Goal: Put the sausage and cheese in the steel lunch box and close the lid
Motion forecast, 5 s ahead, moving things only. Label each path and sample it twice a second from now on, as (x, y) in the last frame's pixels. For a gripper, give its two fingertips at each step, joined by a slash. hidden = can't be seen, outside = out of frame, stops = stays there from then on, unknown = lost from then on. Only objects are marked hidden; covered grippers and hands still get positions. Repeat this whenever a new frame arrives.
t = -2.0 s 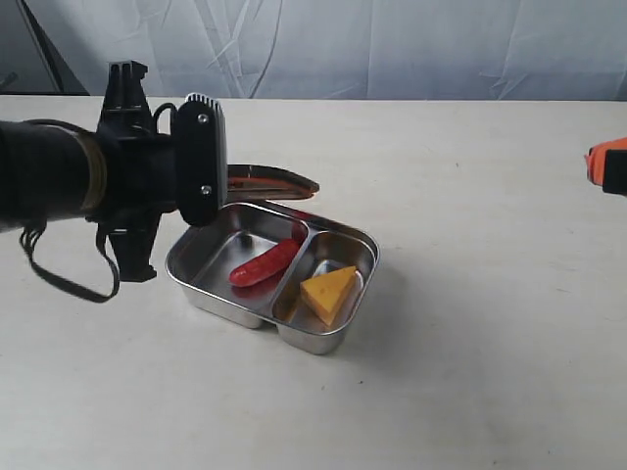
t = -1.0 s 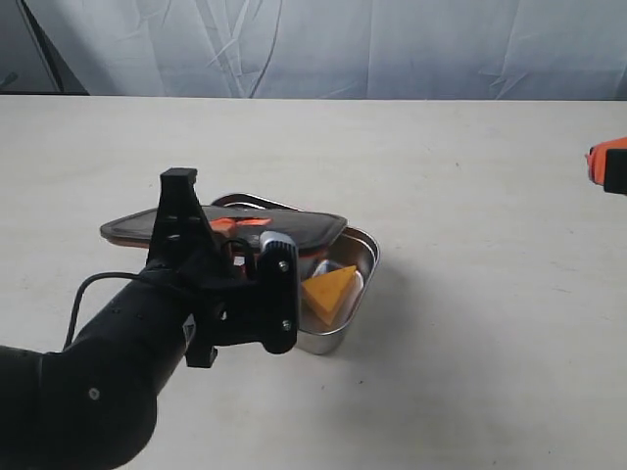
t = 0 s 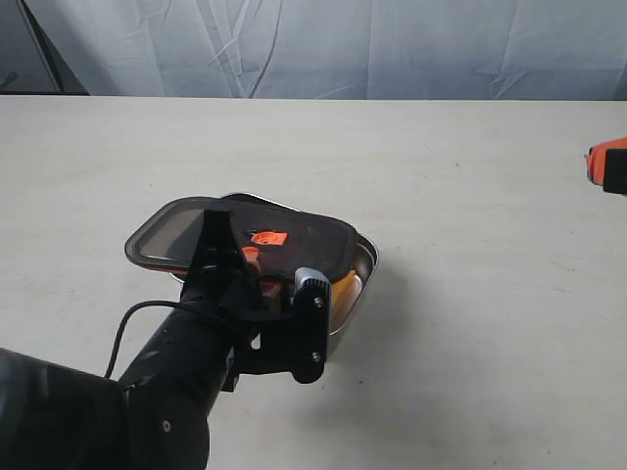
dark translucent lid with orange valve: (241, 239) (244, 242) (259, 260) (264, 263) (264, 266) (267, 274) (267, 279) stops
robot's left gripper: (250, 257)/(250, 271) (255, 265)/(255, 280) (269, 280)/(268, 309) (274, 259)/(272, 320) (263, 257)/(262, 319) (270, 263)/(264, 328) (267, 274)/(259, 341) (270, 292)/(259, 361) (263, 294)/(252, 362) (256, 291)/(246, 359) (248, 293)/(238, 361)
robot's right gripper: (589, 164)/outside (590, 164)/outside (593, 162)/outside (595, 161)/outside (599, 158)/outside (600, 158)/outside stops

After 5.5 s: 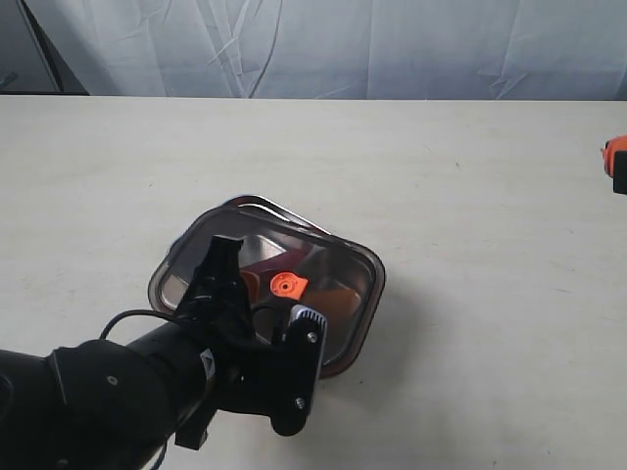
robot's left gripper: (247, 287)/(235, 355) (243, 282)/(232, 350) (239, 280)/(227, 347) (232, 271)/(221, 337) (232, 271)/(221, 337) (216, 271)/(206, 338) (155, 270)/(151, 321) (99, 301)/(99, 302) (107, 301)/(108, 301) (118, 324)/(119, 325) (141, 304)/(141, 305)
robot's right gripper: (606, 158)/outside (606, 159)/outside (483, 299)/(483, 299) (381, 381)/(381, 381) (359, 373)/(359, 373) (352, 357)/(352, 357) (354, 352)/(354, 352) (354, 352)/(354, 352) (353, 354)/(353, 354) stops

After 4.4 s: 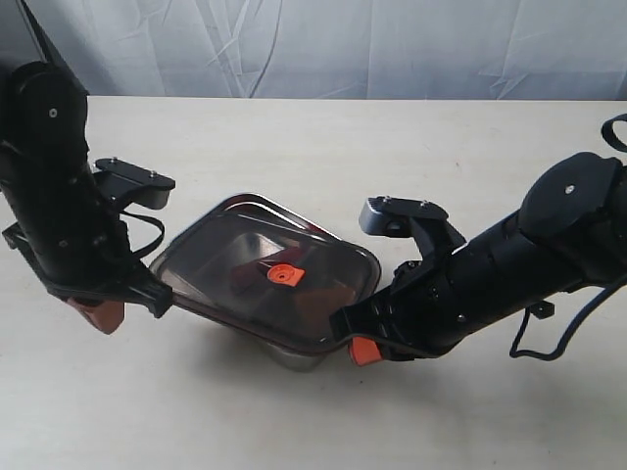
robot's left gripper: (113, 328)/(113, 328) (138, 310)/(139, 310) (148, 294)/(149, 294) (154, 279)/(155, 279) (144, 276)/(144, 276) (126, 231)/(126, 231) (125, 228)/(125, 228) (129, 227)/(129, 227) (135, 244)/(135, 244) (132, 282)/(132, 282) (147, 273)/(148, 273)
robot's right gripper: (353, 356)/(353, 356) (353, 357)/(353, 357) (351, 369)/(351, 369) (350, 381)/(350, 381) (349, 385)/(349, 385) (339, 369)/(339, 369) (334, 353)/(334, 353) (337, 344)/(337, 344) (338, 342)/(338, 342) (335, 349)/(335, 349) (337, 337)/(337, 337)

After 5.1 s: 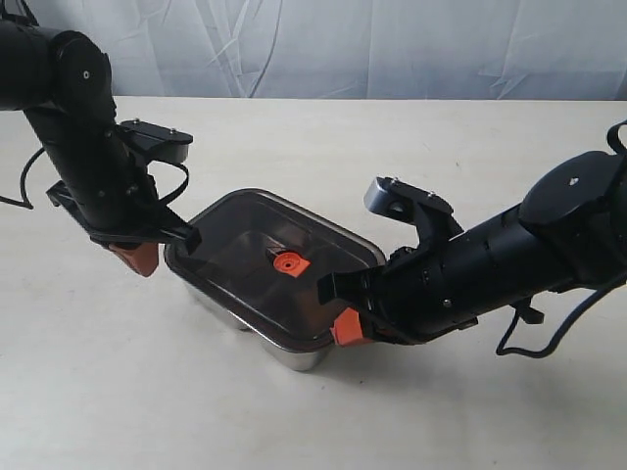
robot's left gripper: (150, 269)/(150, 270) (151, 232)/(151, 233) (186, 224)/(187, 224) (175, 212)/(175, 212) (172, 201)/(173, 201) (172, 201)/(173, 201) (172, 201)/(173, 201) (172, 201)/(172, 201) (148, 201)/(148, 201) (154, 226)/(155, 226) (165, 231)/(165, 231)
robot's right gripper: (336, 336)/(336, 336) (332, 293)/(332, 293) (328, 271)/(328, 271) (346, 351)/(346, 351) (323, 372)/(323, 372) (322, 363)/(322, 363) (322, 360)/(322, 360) (322, 354)/(322, 354) (361, 357)/(361, 357) (383, 334)/(383, 334) (383, 332)/(383, 332)

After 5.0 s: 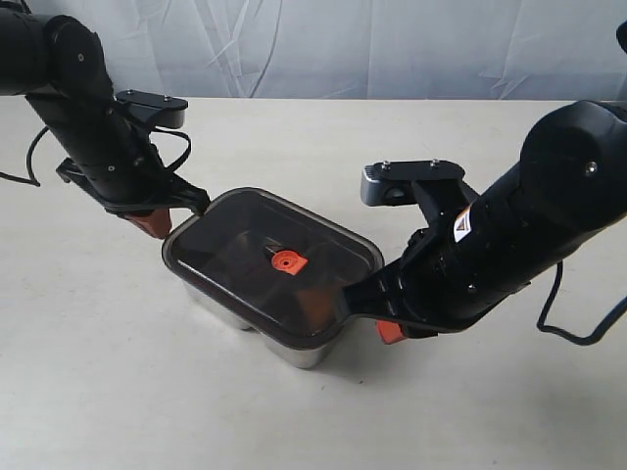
robot's left gripper: (165, 231)/(166, 231) (166, 235)/(166, 235) (172, 237)/(172, 237) (149, 200)/(149, 200) (148, 198)/(148, 198) (148, 197)/(149, 198) (145, 197)/(145, 197) (145, 197)/(145, 197) (145, 197)/(145, 197) (145, 197)/(145, 197) (154, 196)/(155, 196)
robot's right gripper: (383, 332)/(383, 332) (382, 331)/(382, 330) (382, 330)/(382, 330) (380, 340)/(380, 340) (370, 330)/(370, 330) (365, 327)/(365, 327) (362, 334)/(362, 334) (355, 340)/(355, 340) (353, 342)/(354, 342) (348, 343)/(348, 343) (404, 287)/(404, 287)

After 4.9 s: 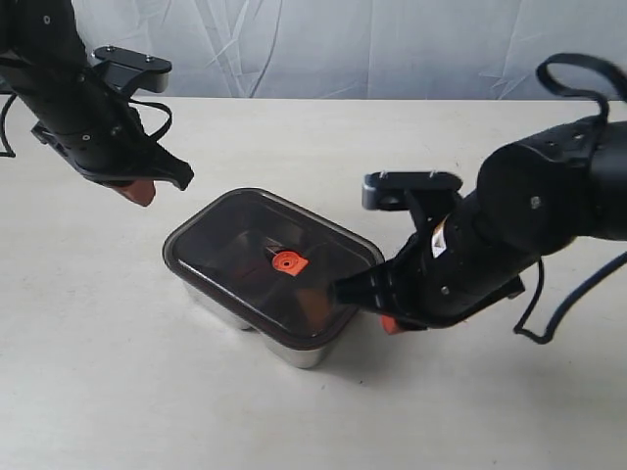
robot's left gripper: (148, 199)/(149, 199) (192, 198)/(192, 198) (212, 216)/(212, 216) (216, 232)/(216, 232) (215, 233)/(215, 233) (214, 201)/(214, 201) (94, 155)/(94, 155) (52, 192)/(52, 193) stops
robot's right gripper: (386, 327)/(386, 327) (378, 225)/(378, 225) (337, 271)/(337, 271) (332, 285)/(332, 285) (330, 296)/(330, 296) (333, 281)/(333, 281) (371, 229)/(371, 229) (389, 281)/(390, 281) (404, 228)/(404, 228) outside outside

